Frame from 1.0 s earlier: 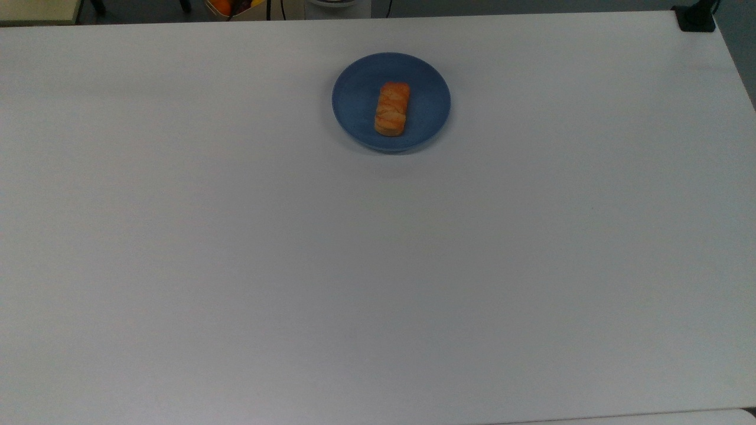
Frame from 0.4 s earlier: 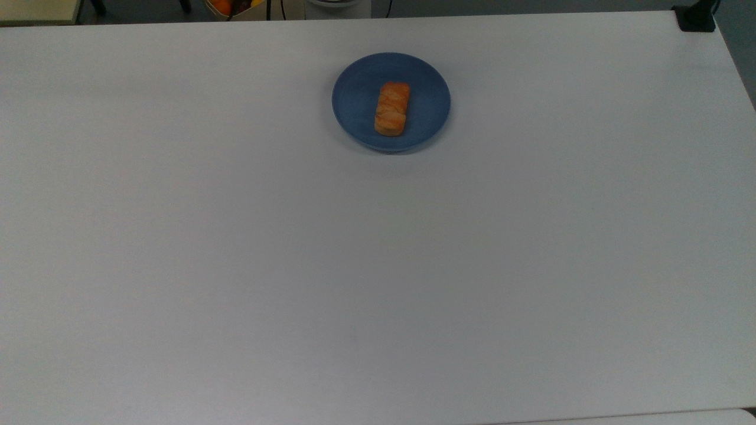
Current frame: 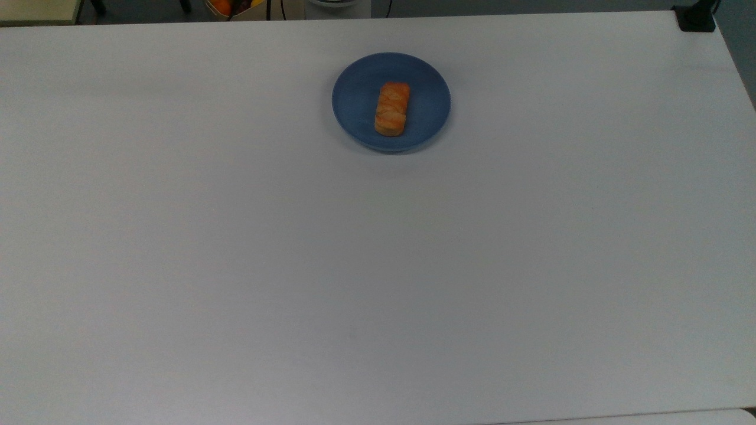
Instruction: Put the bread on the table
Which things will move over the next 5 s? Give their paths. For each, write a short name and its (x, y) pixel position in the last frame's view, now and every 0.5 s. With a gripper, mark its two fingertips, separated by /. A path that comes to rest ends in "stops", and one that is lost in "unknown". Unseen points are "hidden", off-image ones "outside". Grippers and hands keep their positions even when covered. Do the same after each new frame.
golden-brown bread roll: (392, 109) (392, 109) (392, 109) (392, 109) (392, 109) (392, 109) (392, 109) (389, 109) (386, 109) (384, 103) (383, 79)
black two-finger gripper: outside outside outside (363, 38)/(422, 42) (361, 69)/(415, 73) (360, 88)/(411, 94) (361, 97)/(411, 103) (369, 102)/(403, 106) (378, 103)/(394, 104) (380, 95)/(392, 96) (380, 69)/(392, 71)

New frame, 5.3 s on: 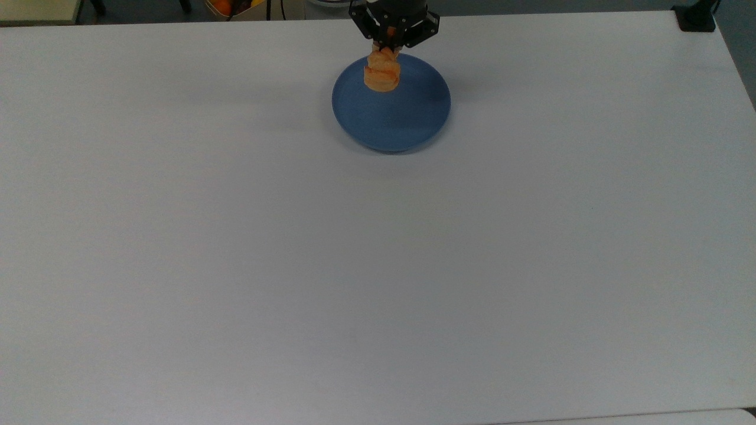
golden-brown bread roll: (384, 61) (383, 43) (391, 65) (417, 127) (464, 187) (492, 218) (503, 238) (502, 247) stops
black two-finger gripper: (380, 50)/(392, 51) (380, 32)/(393, 33) (386, 54)/(400, 54) (411, 118)/(425, 118) (458, 179)/(472, 177) (484, 212)/(499, 210) (493, 231)/(510, 229) (486, 239)/(524, 234) (480, 240)/(537, 232) (433, 199)/(496, 195) (337, 121)/(405, 123)

